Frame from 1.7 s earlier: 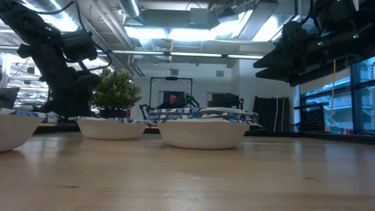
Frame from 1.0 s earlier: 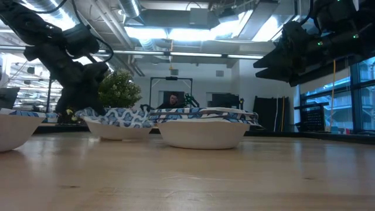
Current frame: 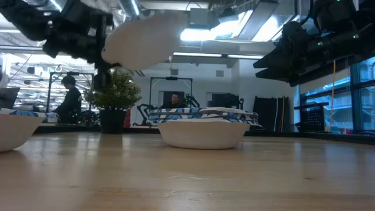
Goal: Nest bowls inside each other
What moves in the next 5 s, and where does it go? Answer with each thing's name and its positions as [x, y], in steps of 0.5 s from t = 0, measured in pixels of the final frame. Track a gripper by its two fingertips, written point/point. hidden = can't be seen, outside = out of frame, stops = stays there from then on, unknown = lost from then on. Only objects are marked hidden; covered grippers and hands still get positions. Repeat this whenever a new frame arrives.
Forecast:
white paper bowl with blue pattern: [144, 41] [175, 47] [194, 74] [198, 100] [197, 107] [195, 108] [195, 108] [195, 109] [196, 111] [201, 116] [202, 117]
robot's left gripper: [135, 64]/[135, 64] [158, 56]/[158, 56] [179, 89]/[179, 89] [182, 94]/[184, 92] [181, 96]/[185, 89] [184, 96]/[188, 89] [189, 92]/[192, 85] [185, 96]/[189, 90] [177, 116]/[181, 111] [186, 114]/[190, 110] [172, 77]/[174, 72]

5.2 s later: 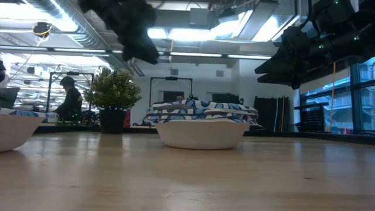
white paper bowl with blue pattern: [11, 129] [11, 129] [11, 129] [11, 129] [11, 129] [11, 129] [11, 129] [11, 129] [16, 122] [45, 86] [75, 50]
robot's left gripper: [157, 63]/[158, 58] [90, 76]/[89, 69] [62, 78]/[61, 68] [53, 85]/[50, 69] [41, 87]/[31, 67] [18, 98]/[3, 83] [9, 116]/outside [5, 131]/outside [2, 130]/outside outside [45, 96]/[45, 95]
robot's right gripper: [255, 72]/[257, 80] [254, 71]/[256, 79] [254, 70]/[256, 78] [253, 68]/[256, 78] [253, 68]/[256, 78] [253, 67]/[256, 78] [253, 64]/[255, 75] stops

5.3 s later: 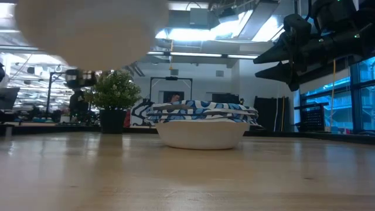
white paper bowl with blue pattern: [202, 117] [202, 117] [202, 118] [202, 118] [195, 119] [187, 106] [188, 120] stops
white paper bowl with blue pattern: [92, 28] [127, 56] [163, 83] [198, 111] [196, 114] [187, 101] [189, 113] stops
stack of blue-patterned paper bowls: [201, 128] [201, 128] [201, 128] [201, 128] [195, 128] [187, 118] [187, 130] stops
robot's left gripper: [95, 64]/[95, 64] [148, 59]/[148, 59] [170, 90]/[170, 90] [166, 111]/[166, 111] [165, 115]/[167, 113] [163, 119]/[173, 109] [180, 104]/[188, 92] [181, 71]/[188, 60] [168, 5]/outside [139, 8]/outside [116, 31]/[114, 23]
robot's right gripper: [253, 62]/[255, 75] [254, 61]/[254, 74] [257, 58]/[254, 70] [258, 57]/[255, 69] [258, 57]/[255, 69] [258, 57]/[255, 69] [259, 54]/[255, 66] [261, 48]/[256, 61] [269, 33]/[262, 45] [273, 26]/[271, 33] [279, 43]/[279, 50]

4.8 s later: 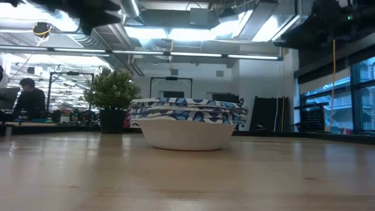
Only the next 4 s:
robot's left gripper: [121, 19]/[120, 9] [111, 41]/[109, 34] [107, 48]/[106, 42] stops
robot's right gripper: [280, 36]/[280, 43] [277, 53]/[277, 61] [276, 57]/[278, 63] stops

